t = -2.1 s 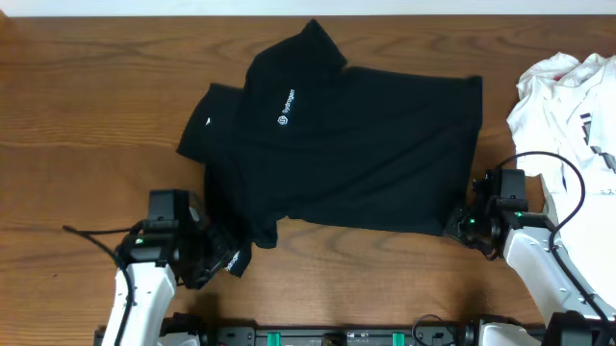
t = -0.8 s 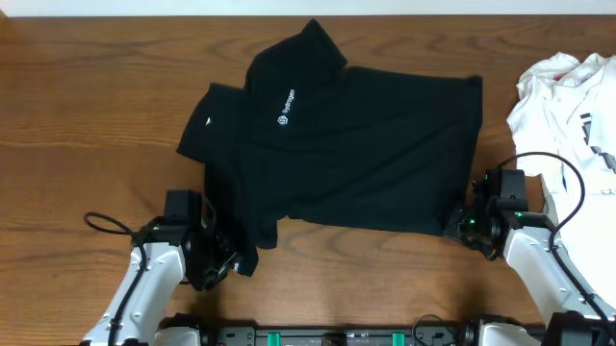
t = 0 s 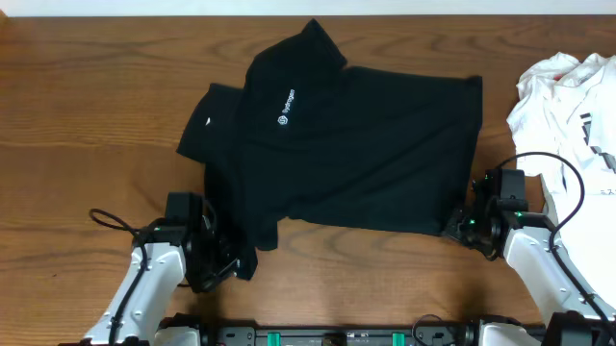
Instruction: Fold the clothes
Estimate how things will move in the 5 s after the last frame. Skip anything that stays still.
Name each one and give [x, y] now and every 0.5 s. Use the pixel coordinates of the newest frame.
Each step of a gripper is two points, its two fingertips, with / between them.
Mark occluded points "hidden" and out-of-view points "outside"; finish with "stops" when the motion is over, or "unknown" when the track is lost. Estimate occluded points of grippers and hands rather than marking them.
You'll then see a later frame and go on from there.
black polo shirt: [329, 148] [329, 149] [329, 148] [332, 136] [334, 125] stops
robot's left gripper: [233, 265]/[235, 264] [219, 246]/[220, 245] [203, 226]/[204, 225] [198, 179]/[199, 178] [215, 126]/[217, 126] [227, 111]/[228, 110] [210, 103]/[244, 96] [195, 144]/[226, 134] [217, 157]/[219, 156] [231, 154]/[232, 154] [247, 150]/[247, 149]
robot's right gripper: [450, 228]/[450, 228] [460, 225]/[460, 225] [467, 223]/[467, 223] [477, 198]/[477, 198] [482, 168]/[482, 168] [479, 168]/[479, 168] [468, 135]/[495, 148] [470, 150]/[482, 153] [446, 174]/[446, 174] [436, 183]/[436, 183] [429, 176]/[429, 176]

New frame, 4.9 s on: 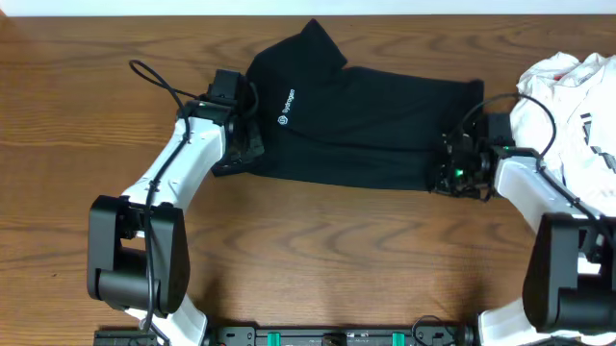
black polo shirt: [335, 121] [335, 121] [335, 121] [343, 126] [352, 130] stops
robot's left gripper: [247, 150]/[247, 150] [250, 157]/[251, 157] [250, 155]/[251, 155] [243, 176]/[244, 176] [241, 177]/[242, 176] [229, 171]/[254, 170] [235, 168]/[244, 169] [233, 154]/[234, 154] [223, 144]/[228, 145] [206, 141]/[228, 143] [186, 147]/[208, 143]
robot's right gripper: [429, 184]/[429, 184] [424, 170]/[424, 170] [431, 176]/[431, 176] [439, 188]/[439, 188] [454, 196]/[454, 196] [451, 195]/[454, 196] [448, 193]/[455, 196] stops

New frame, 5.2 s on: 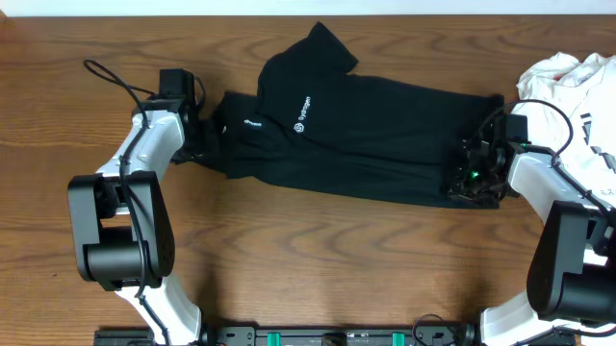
black polo shirt: [352, 131] [352, 131] [346, 142] [344, 153] [343, 158] stops
robot's left gripper: [189, 147]/[210, 142] [201, 157]/[209, 155] [205, 186]/[206, 186] [197, 185]/[200, 183] [188, 179]/[200, 173] [200, 190]/[213, 184] [237, 186]/[252, 185] [259, 153]/[278, 159] [270, 163]/[288, 168] [287, 163]/[305, 166] [286, 160]/[304, 162]
robot's right gripper: [445, 192]/[455, 195] [444, 192]/[455, 195] [444, 191]/[456, 196] [446, 196]/[464, 203] [455, 194]/[481, 202] [456, 193]/[480, 201] [455, 195]/[480, 203] [445, 192]/[486, 205] stops

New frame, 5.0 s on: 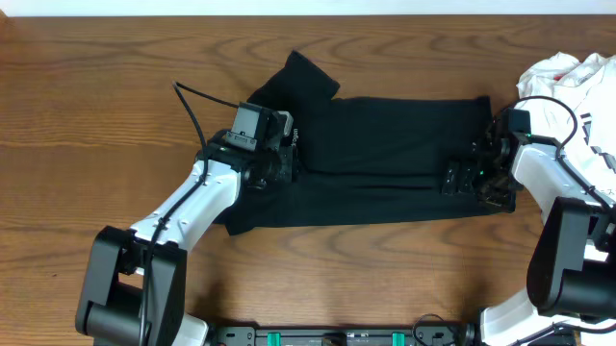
robot's left gripper: [286, 160]/[304, 162] [292, 160]/[297, 160] [295, 155]/[297, 155] [300, 148]/[303, 149] [297, 141]/[300, 142] [298, 136]/[308, 138] [265, 140]/[291, 146] [245, 152]/[262, 159] [246, 156]/[258, 163] stops

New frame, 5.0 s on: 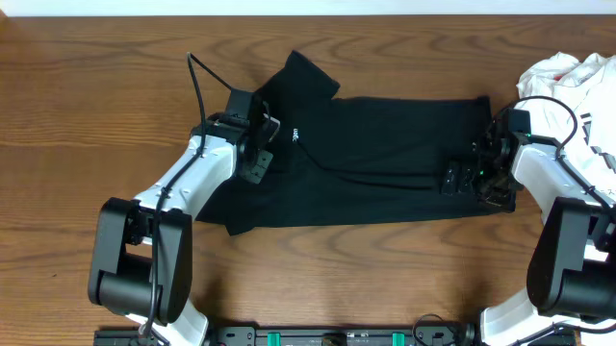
robot's left gripper: [247, 158]/[258, 165] [244, 160]/[255, 166] [243, 162]/[255, 169] [244, 164]/[255, 171] [244, 161]/[255, 167] [246, 144]/[257, 151] [247, 136]/[258, 142] [238, 125]/[251, 128] [241, 155]/[251, 156] [235, 157]/[254, 164] [239, 154]/[251, 159]

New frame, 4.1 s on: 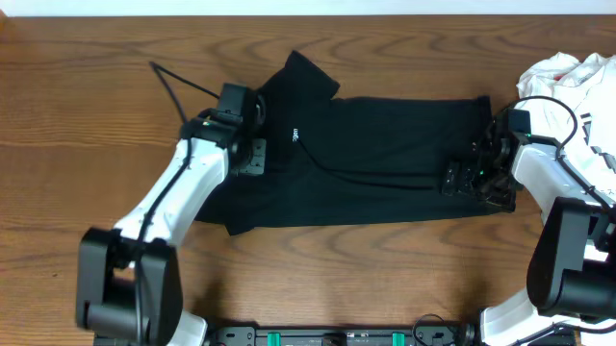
robot's left gripper: [240, 156]/[255, 158] [238, 154]/[252, 159] [239, 155]/[251, 160] [244, 160]/[246, 161] [249, 142]/[249, 142] [249, 131]/[250, 132] [253, 132]/[254, 133] [248, 114]/[262, 116] [256, 151]/[259, 152] [263, 158]/[266, 159] [265, 152]/[268, 152]

